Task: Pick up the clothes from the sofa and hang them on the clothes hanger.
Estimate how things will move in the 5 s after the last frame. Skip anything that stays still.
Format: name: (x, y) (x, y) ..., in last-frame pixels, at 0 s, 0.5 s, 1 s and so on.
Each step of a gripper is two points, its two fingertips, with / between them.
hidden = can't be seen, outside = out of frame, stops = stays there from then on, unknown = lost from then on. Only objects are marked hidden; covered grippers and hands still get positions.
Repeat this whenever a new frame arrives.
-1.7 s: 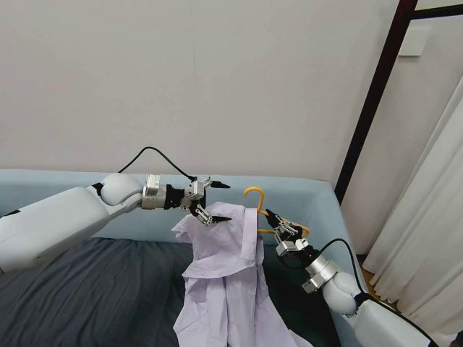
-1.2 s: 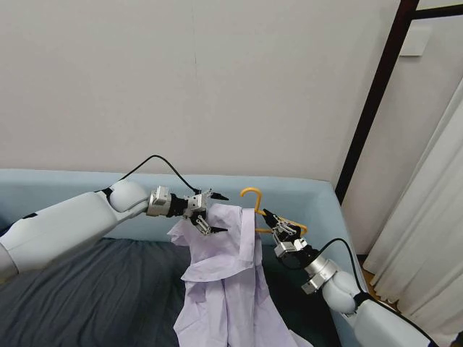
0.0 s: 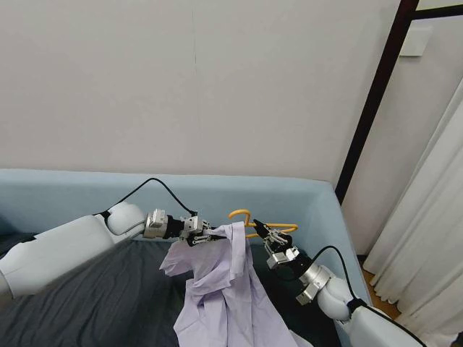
lavender shirt: (229, 295) (227, 294) (222, 295) (216, 309) stops
orange clothes hanger: (246, 228) (238, 225) (221, 226) (195, 258) (198, 260) (194, 263) stops
robot's left gripper: (225, 234)/(224, 236) (218, 228)/(218, 228) (202, 230)/(202, 231) (175, 265)/(175, 265) (180, 267)/(180, 267) (177, 271)/(177, 271) (177, 272)/(177, 273) stops
robot's right gripper: (257, 222)/(256, 223) (262, 222)/(256, 229) (283, 232)/(263, 252) (294, 250)/(272, 266) (287, 274)/(268, 295) (272, 286)/(255, 305) (264, 286)/(249, 305) (258, 294)/(244, 314) (272, 278)/(257, 295) (269, 276)/(253, 293) (265, 273)/(257, 282)

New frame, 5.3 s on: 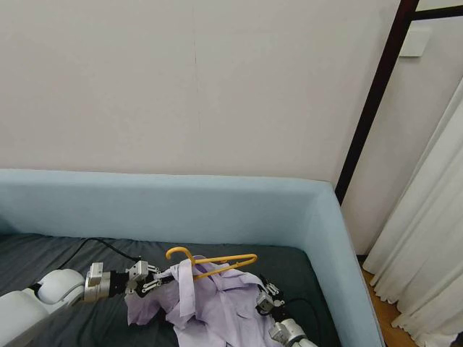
lavender shirt: (213, 309) (214, 309) (226, 301) (227, 295) (228, 290) (235, 280) (239, 271) (249, 267) (251, 244) (249, 217) (249, 211)
orange clothes hanger: (195, 267) (195, 269) (190, 275) (184, 272) (182, 270) (197, 259) (210, 246) (233, 224) (238, 182) (234, 150) (236, 152)
robot's left gripper: (177, 275)/(177, 276) (176, 276)/(176, 277) (170, 280)/(170, 281) (164, 277)/(164, 278) (162, 274)/(162, 274) (178, 265)/(178, 265) (186, 259)/(186, 260) (216, 241)/(217, 241) (217, 190)/(217, 191) (211, 157)/(211, 157) (212, 161)/(213, 162)
robot's right gripper: (261, 276)/(258, 279) (266, 273)/(265, 273) (280, 248)/(280, 248) (298, 234)/(297, 234) (301, 228)/(301, 228) (293, 210)/(293, 210) (287, 194)/(287, 194) (288, 179)/(288, 179) (283, 210)/(283, 210) (275, 248)/(275, 249) (279, 254)/(270, 261)

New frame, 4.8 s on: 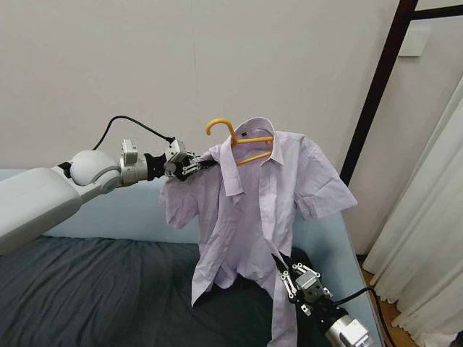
lavender shirt: (251, 208) (247, 214) (248, 227) (252, 234) (254, 234) (257, 234) (258, 234) (252, 234) (251, 239) (257, 251) (264, 263)
orange clothes hanger: (237, 150) (234, 154) (246, 177) (253, 188) (256, 191) (258, 191) (253, 190) (243, 188) (238, 196) (247, 212) (255, 228)
robot's left gripper: (215, 161)/(215, 161) (214, 166)/(214, 166) (223, 187)/(223, 188) (231, 198)/(231, 198) (233, 197)/(233, 198) (239, 199)/(239, 200) (234, 199)/(234, 199) (219, 191)/(219, 192) (215, 201)/(215, 202) (233, 217)/(233, 218) (235, 225)/(235, 226)
robot's right gripper: (279, 253)/(275, 256) (293, 236)/(271, 247) (313, 202)/(281, 207) (302, 197)/(281, 200) (296, 195)/(293, 196) (286, 189)/(286, 189) (280, 208)/(279, 209) (294, 190)/(273, 202) (299, 176)/(272, 205) (313, 206)/(298, 237) (308, 224)/(301, 239)

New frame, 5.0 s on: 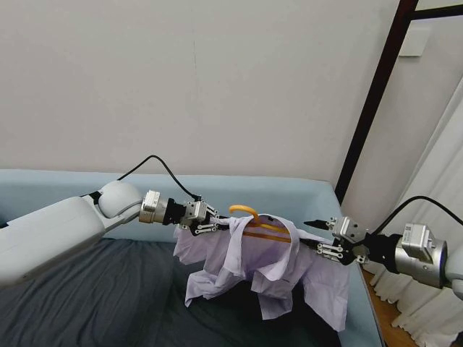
lavender shirt: (264, 263) (270, 264) (273, 254) (278, 243) (289, 236) (292, 236) (291, 236) (291, 237) (291, 237) (301, 227) (315, 216)
orange clothes hanger: (255, 228) (263, 227) (270, 210) (281, 196) (299, 184) (299, 182) (298, 182) (297, 182) (297, 182) (308, 169) (325, 153)
robot's left gripper: (235, 225)/(235, 226) (239, 225)/(239, 226) (236, 193)/(237, 205) (211, 158)/(221, 185) (223, 160)/(247, 182) (245, 179)/(270, 190) (262, 187)/(274, 192) (273, 192)/(274, 192) (278, 196)/(279, 196) (249, 173)/(266, 181) (183, 191)/(214, 200)
robot's right gripper: (308, 224)/(301, 239) (299, 239)/(298, 242) (303, 225)/(302, 228) (313, 212)/(311, 215) (329, 202)/(327, 203) (328, 202)/(326, 203) (325, 202)/(323, 204) (325, 202)/(322, 203) (327, 201)/(324, 202) (332, 193)/(330, 194) (352, 175)/(350, 176)

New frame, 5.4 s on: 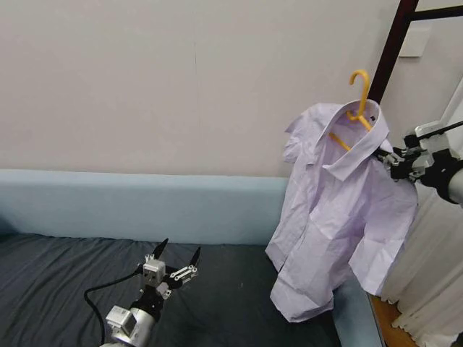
lavender shirt: (341, 205) (388, 197) (399, 188) (409, 179) (419, 165) (426, 132) (410, 134) (404, 134) (399, 136) (391, 141) (382, 143)
orange clothes hanger: (353, 132) (417, 112) (432, 101) (447, 90) (460, 74) (462, 41) (446, 46) (434, 45) (432, 50) (424, 51) (418, 51)
robot's left gripper: (167, 242)/(196, 249) (166, 273)/(197, 281) (170, 291)/(201, 302) (182, 294)/(213, 304) (186, 303)/(218, 310) (183, 305)/(215, 311) (180, 304)/(212, 310) (183, 304)/(215, 310) (179, 302)/(212, 307) (178, 301)/(211, 306) (176, 300)/(209, 304)
robot's right gripper: (383, 148)/(380, 149) (446, 130)/(442, 130) outside outside outside outside (462, 62)/(458, 63) (451, 55)/(447, 56) (449, 61)/(445, 62) (429, 63)/(425, 63) (415, 58)/(412, 59)

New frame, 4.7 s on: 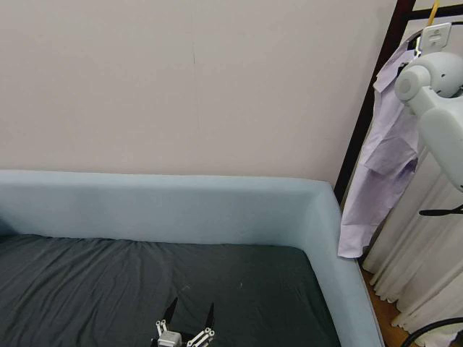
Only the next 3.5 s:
lavender shirt: (387, 143) (379, 143) (374, 142) stops
orange clothes hanger: (420, 50) (417, 52) (414, 54) stops
robot's left gripper: (177, 300)/(210, 305) (177, 301)/(210, 305) (177, 302)/(210, 306) (173, 301)/(207, 305) (170, 303)/(205, 306) (146, 297)/(182, 298) (118, 305)/(157, 302) (114, 313)/(153, 309)
robot's right gripper: (420, 60)/(416, 61) (416, 61)/(409, 62) (434, 42)/(399, 48) (423, 94)/(381, 101) (421, 195)/(382, 196) (425, 257)/(383, 253) (401, 287)/(360, 286) (363, 296)/(326, 300)

